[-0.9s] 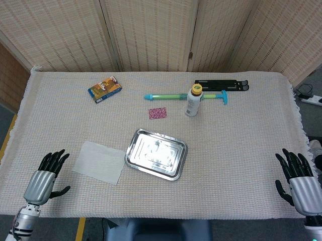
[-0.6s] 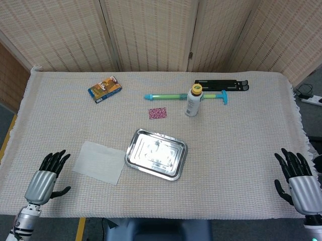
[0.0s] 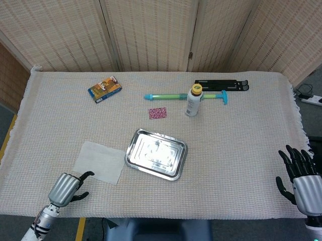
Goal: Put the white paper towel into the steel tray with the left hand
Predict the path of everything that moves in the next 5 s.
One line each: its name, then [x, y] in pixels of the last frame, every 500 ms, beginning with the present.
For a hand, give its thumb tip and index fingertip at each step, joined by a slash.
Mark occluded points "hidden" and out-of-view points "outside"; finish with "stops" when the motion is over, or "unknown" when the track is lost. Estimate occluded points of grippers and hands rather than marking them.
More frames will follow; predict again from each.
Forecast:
white paper towel: [100, 162] [100, 162] [100, 162] [102, 160] [105, 157] [109, 149] [137, 150] [152, 156] [156, 157] stops
left hand: [89, 193]/[94, 174] [98, 189]/[103, 174] [98, 181]/[103, 168] [100, 173]/[104, 168] [97, 166]/[101, 164] [99, 159]/[104, 155] [128, 157]/[132, 154] [148, 162]/[152, 158] [151, 170]/[163, 155] [148, 171]/[160, 158] [145, 175]/[156, 166]
right hand: [278, 177]/[279, 151] [276, 176]/[277, 150] [277, 175]/[278, 148] [277, 173]/[279, 147] [277, 174]/[278, 148] [279, 177]/[280, 150] [282, 176]/[285, 149] [289, 175]/[294, 147] [290, 175]/[296, 147] [290, 175]/[295, 147] [287, 176]/[291, 148]

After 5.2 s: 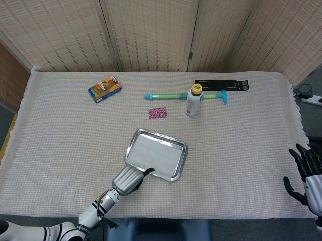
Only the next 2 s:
left hand: [143, 178]/[154, 170] [148, 181]/[158, 172] [148, 181]/[158, 174] [151, 181]/[160, 175] [150, 178]/[161, 167]
right hand: [285, 177]/[289, 149] [285, 177]/[289, 149] [287, 176]/[292, 148] [297, 174]/[305, 146] [297, 175]/[305, 146]

